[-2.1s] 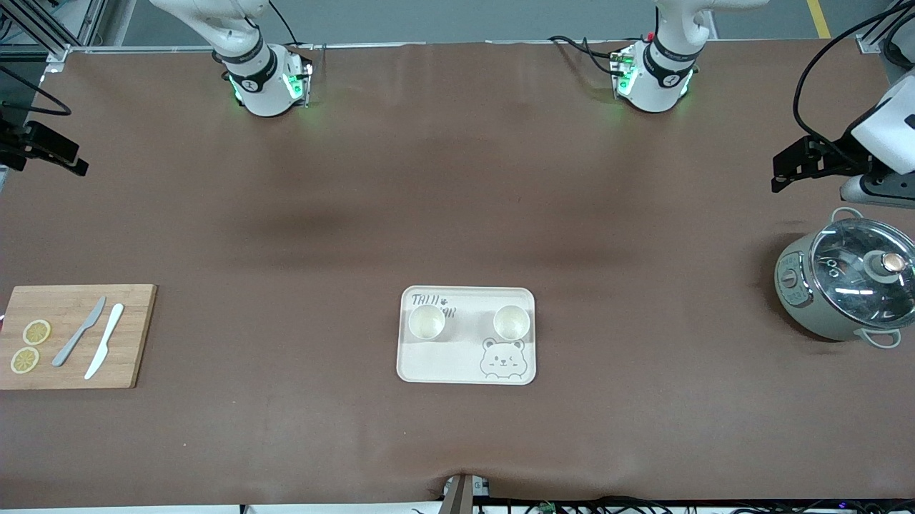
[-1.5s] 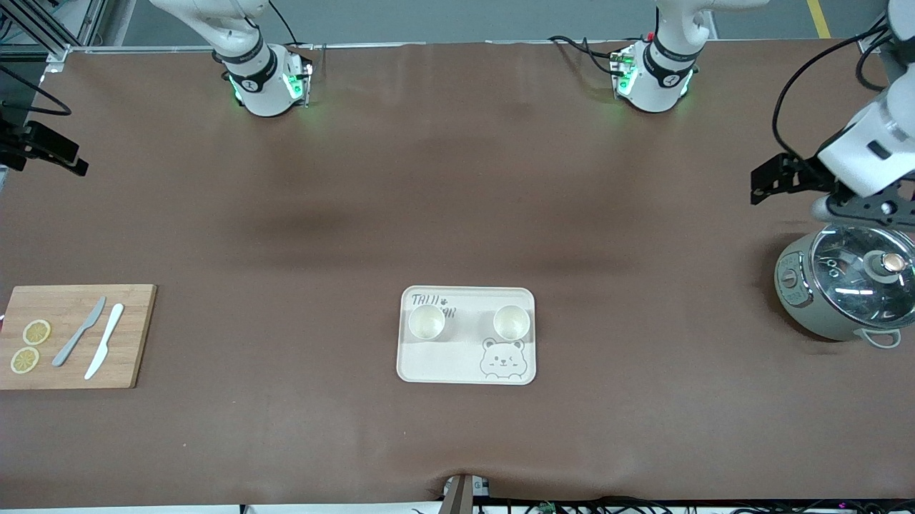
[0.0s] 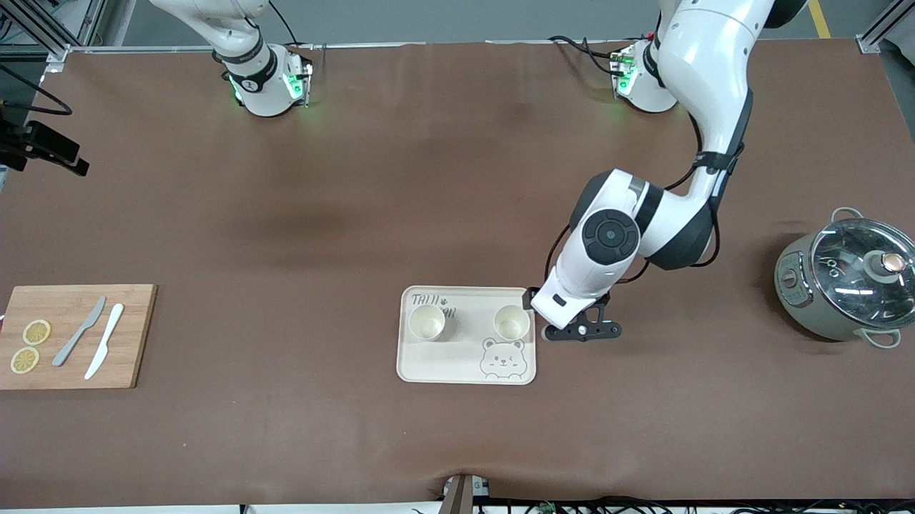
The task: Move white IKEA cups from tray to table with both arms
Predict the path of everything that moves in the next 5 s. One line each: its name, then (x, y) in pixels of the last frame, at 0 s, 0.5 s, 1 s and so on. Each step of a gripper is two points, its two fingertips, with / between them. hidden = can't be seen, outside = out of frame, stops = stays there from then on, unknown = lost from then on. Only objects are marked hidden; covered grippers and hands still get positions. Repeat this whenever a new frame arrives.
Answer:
white cup: (512, 323) (512, 323) (512, 323) hidden hidden hidden hidden (511, 322) (529, 316) (584, 295) (656, 262)
robot's left gripper: (537, 309)/(580, 307) (527, 324)/(570, 322) (509, 329)/(550, 329) (505, 331)/(545, 332) (506, 331)/(546, 332) (506, 331)/(545, 332) (511, 333)/(534, 330) (519, 331)/(521, 330) (540, 319)/(542, 319) (600, 301)/(601, 300) (669, 264)/(671, 264)
robot's right gripper: (28, 167)/(86, 171) (25, 167)/(83, 171) (39, 165)/(99, 163) (187, 168)/(243, 163) (321, 237)/(368, 245) (372, 269)/(414, 284) (382, 296)/(421, 310) (385, 305)/(423, 319) (396, 306)/(432, 319) stops

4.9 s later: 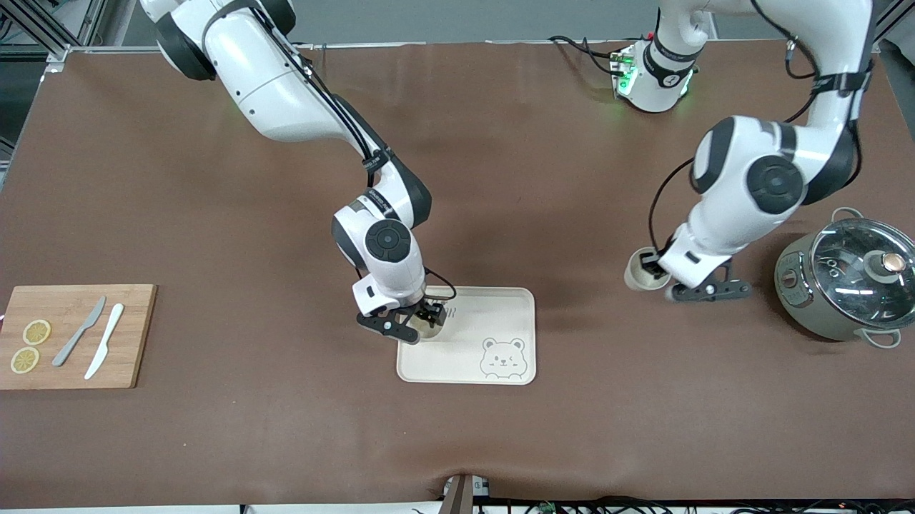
white cup: (426, 323) (426, 323) (426, 323) (426, 323) (389, 310) (333, 292) (239, 279) (215, 290) (220, 305) (223, 312) (224, 313)
white cup: (645, 270) (681, 246) (665, 253) (645, 262) (647, 263) (656, 261) stops
robot's left gripper: (655, 276)/(656, 276) (691, 254)/(693, 254) (671, 262)/(672, 262) (647, 272)/(648, 272) (650, 273)/(651, 273) (663, 268)/(665, 268) (662, 266)/(674, 267) (656, 265)/(691, 267) (663, 254)/(701, 257) (681, 254)/(721, 258) (747, 258)/(799, 261)
robot's right gripper: (395, 311)/(431, 323) (397, 311)/(431, 323) (410, 318)/(418, 321) (414, 320)/(416, 321) (401, 316)/(402, 316) (318, 293)/(320, 293) (221, 279)/(222, 278) (200, 296)/(201, 296) (209, 313)/(211, 313) (212, 320)/(213, 320) (214, 321)/(216, 321)

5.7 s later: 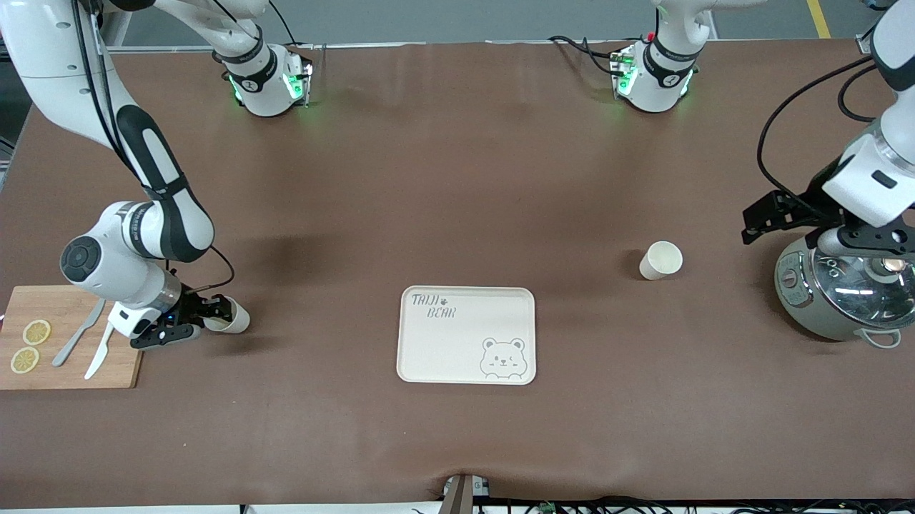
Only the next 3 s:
robot's left gripper: (746, 241)/(805, 244) (737, 223)/(797, 226) (742, 210)/(804, 215) (743, 206)/(804, 212) (740, 209)/(800, 215) (733, 209)/(793, 216) (730, 208)/(790, 216)
robot's right gripper: (203, 324)/(227, 318) (179, 335)/(217, 325) (107, 314)/(155, 303) (15, 214)/(77, 207) (2, 159)/(67, 158) (28, 160)/(89, 159) (45, 166)/(104, 165)

